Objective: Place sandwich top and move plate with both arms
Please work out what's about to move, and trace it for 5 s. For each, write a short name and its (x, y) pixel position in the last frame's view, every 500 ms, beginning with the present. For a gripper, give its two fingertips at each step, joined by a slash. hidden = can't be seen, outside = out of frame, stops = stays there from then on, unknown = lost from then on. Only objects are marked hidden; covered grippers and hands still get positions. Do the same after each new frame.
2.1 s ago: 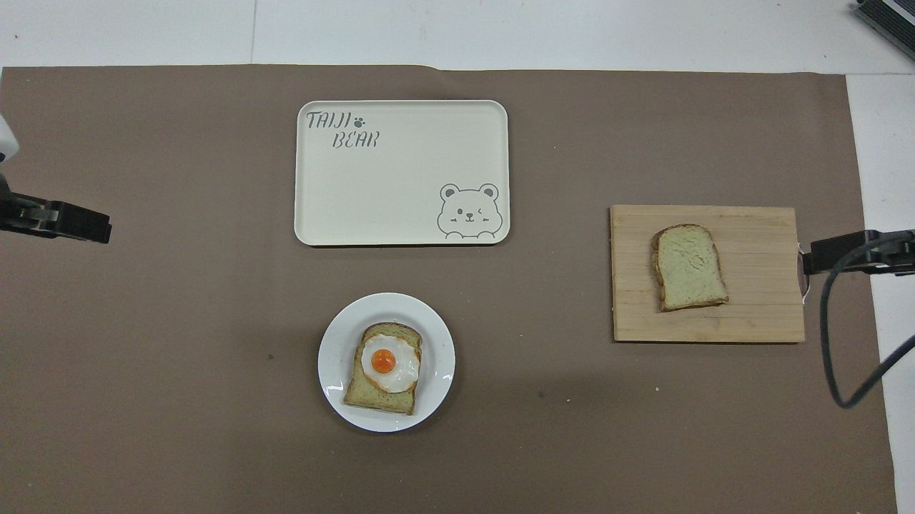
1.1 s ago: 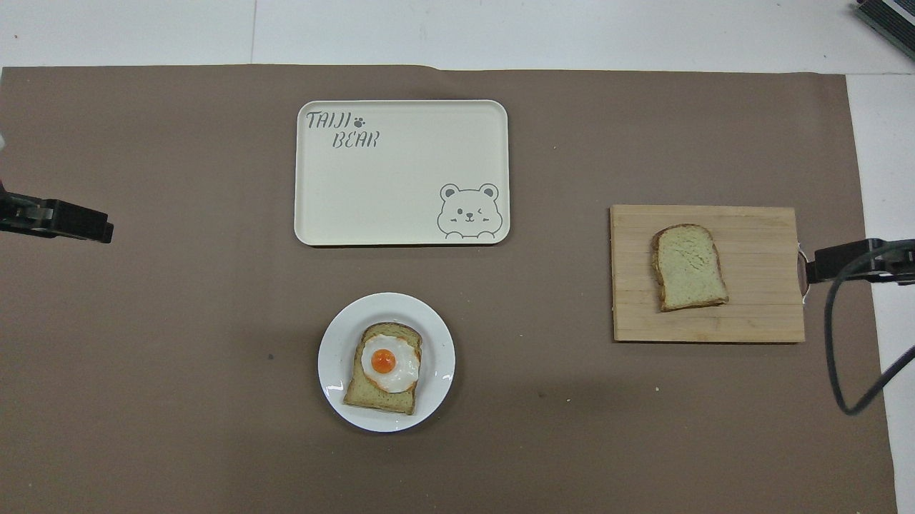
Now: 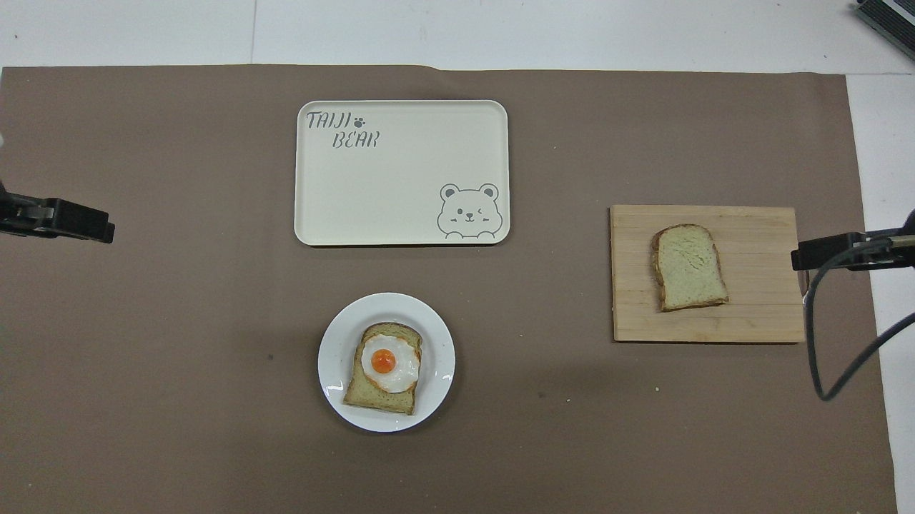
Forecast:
robot's right gripper: (880, 256)/(799, 260) (880, 256)/(800, 260) (880, 255)/(800, 259) (878, 255)/(798, 259) (878, 256)/(798, 260) (875, 256)/(796, 261) (790, 235)/(729, 244) (750, 228)/(697, 234) (735, 243)/(691, 251) (727, 247)/(684, 256) (712, 247)/(686, 251)

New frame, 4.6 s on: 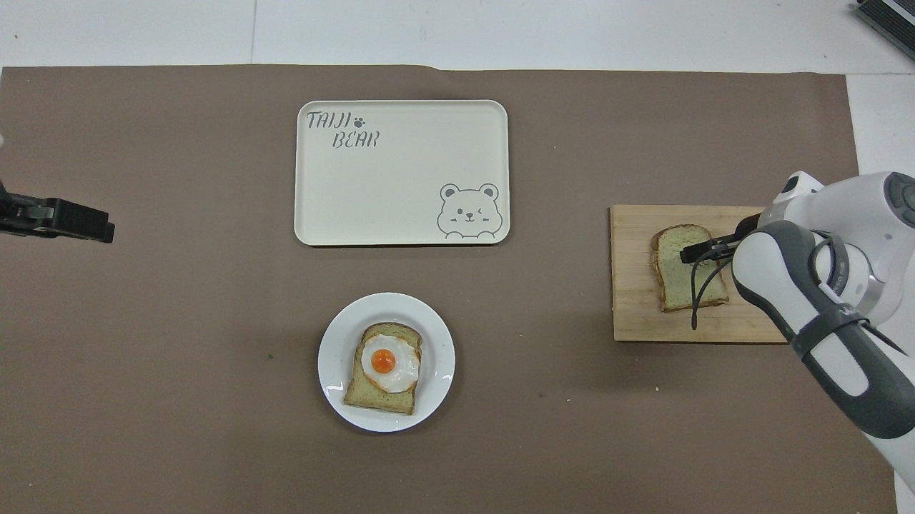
plain bread slice: (691, 267) (686, 267) (683, 262) (673, 251) (633, 244) (583, 253) (526, 278) (426, 330) (385, 356) (383, 366) (387, 368)
robot's left gripper: (104, 231)/(23, 226) (104, 231)/(23, 226) (104, 231)/(23, 226) (104, 231)/(23, 226) (104, 231)/(23, 226) (104, 231)/(23, 226) (118, 232)/(38, 226) (142, 249)/(70, 246) (166, 268)/(116, 267) (201, 293)/(160, 290) (258, 327)/(221, 319)
robot's right gripper: (725, 248)/(683, 256) (709, 245)/(692, 248) (704, 245)/(700, 246) (704, 226)/(701, 226) (662, 223)/(659, 222) (593, 237)/(590, 237) (505, 277)/(502, 277) (426, 324)/(423, 324) (413, 329)/(409, 329) (411, 347)/(408, 347) (427, 343)/(404, 340)

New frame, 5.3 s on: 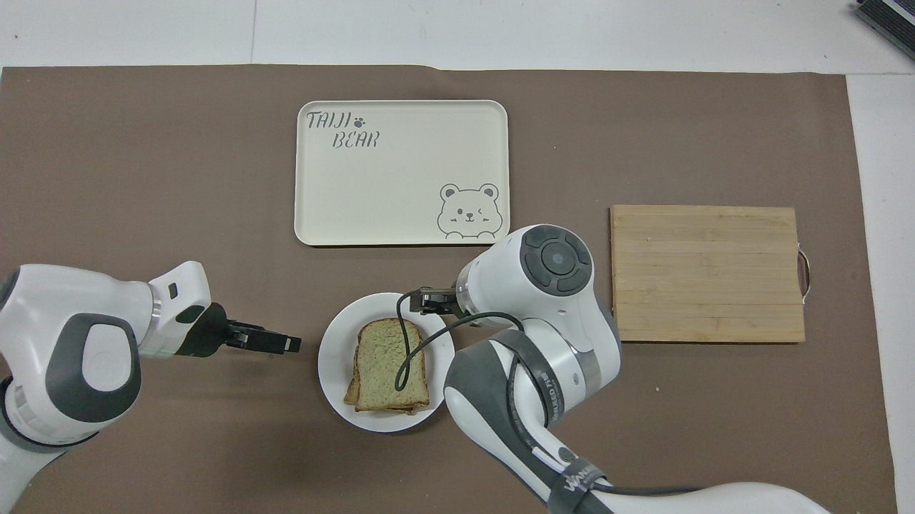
plain bread slice: (390, 366) (390, 366) (390, 366) (385, 402) (383, 391) (373, 362) (365, 308) (372, 253) (385, 208) (401, 195) (400, 196)
round white plate: (386, 361) (386, 361) (386, 361) (390, 367) (387, 356) (375, 325) (365, 271) (370, 219) (381, 176) (394, 170) (395, 170)
bread slice with fried egg: (385, 368) (385, 368) (385, 368) (387, 375) (385, 364) (374, 334) (364, 283) (370, 232) (381, 189) (394, 181) (395, 181)
robot's left gripper: (297, 342)/(262, 334) (324, 359)/(303, 353) (347, 364)/(334, 359) (346, 362)/(343, 361) (342, 352)/(340, 352) (328, 328)/(325, 328) (315, 278)/(313, 279) (321, 228)/(318, 229) (335, 185)/(333, 186) (350, 181)/(347, 183) (323, 152)/(296, 162)
robot's right gripper: (477, 312)/(426, 308) (575, 261)/(517, 251) (652, 228)/(588, 214) (734, 227)/(661, 205) (839, 217)/(767, 182) outside/(847, 209) (876, 265)/(796, 253) (874, 270)/(793, 260) (903, 260)/(821, 252) stops

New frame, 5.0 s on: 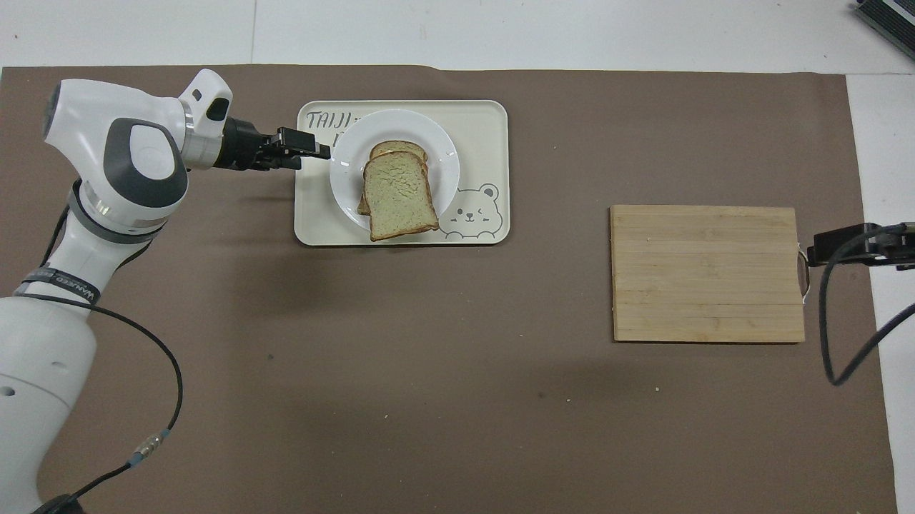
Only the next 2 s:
robot's left gripper: (323, 152)/(297, 163) (249, 154)/(208, 164) (154, 166)/(89, 171) (83, 203)/outside (88, 241)/(4, 240)

